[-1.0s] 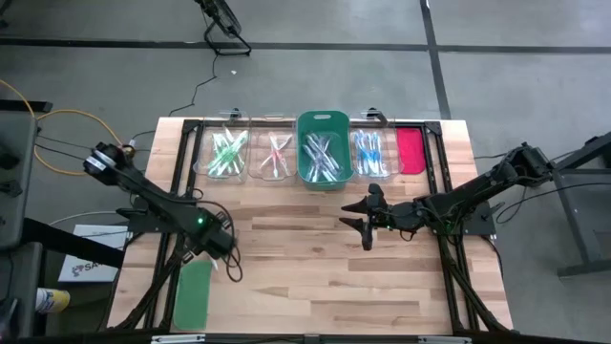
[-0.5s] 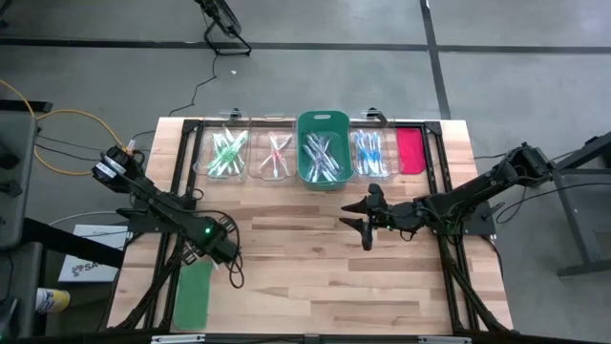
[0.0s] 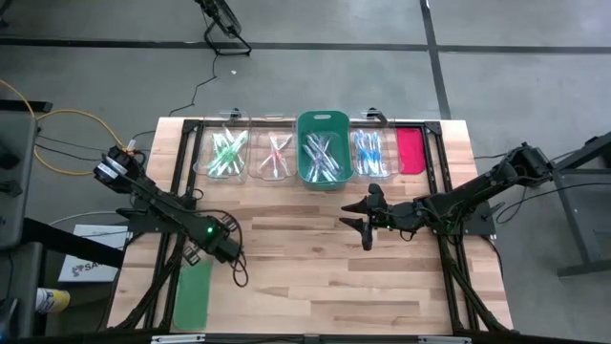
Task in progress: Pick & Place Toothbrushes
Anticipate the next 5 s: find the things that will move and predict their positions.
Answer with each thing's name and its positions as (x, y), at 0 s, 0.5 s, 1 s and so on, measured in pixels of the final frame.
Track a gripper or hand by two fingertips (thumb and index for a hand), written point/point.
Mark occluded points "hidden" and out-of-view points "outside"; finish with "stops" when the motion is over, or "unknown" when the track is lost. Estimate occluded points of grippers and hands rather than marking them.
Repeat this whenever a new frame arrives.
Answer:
red and white toothbrush: (205, 251) (225, 243) (252, 204) (270, 159) (281, 151) stops
human hand: outside outside outside outside (195, 339)/(203, 311) (194, 340)/(202, 318) (189, 342)/(198, 334) outside outside outside outside
robot's left gripper: (213, 243)/(212, 243) (247, 240)/(247, 240) (264, 188)/(264, 188) (272, 143)/(272, 143) (273, 141)/(272, 141) (280, 138)/(275, 139) (278, 140)/(272, 148) (266, 187)/(260, 198) (245, 199)/(242, 211) (232, 196)/(230, 208) (232, 195)/(230, 207)
robot's right gripper: (339, 219)/(341, 210) (339, 219)/(341, 210) (339, 219)/(341, 210) (339, 218)/(341, 209) (340, 219)/(343, 210) (340, 219)/(343, 210) (339, 218)/(341, 209) (340, 222)/(341, 213) (365, 206)/(362, 198) (380, 205)/(378, 197) (387, 209)/(384, 201)

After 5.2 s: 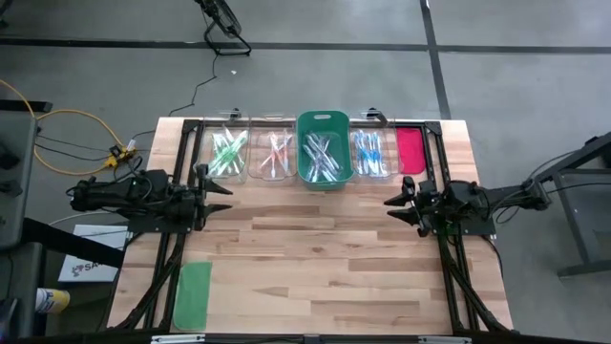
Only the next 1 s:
robot's left gripper: (233, 194)/(232, 206) (243, 199)/(243, 210) (243, 204)/(242, 215)

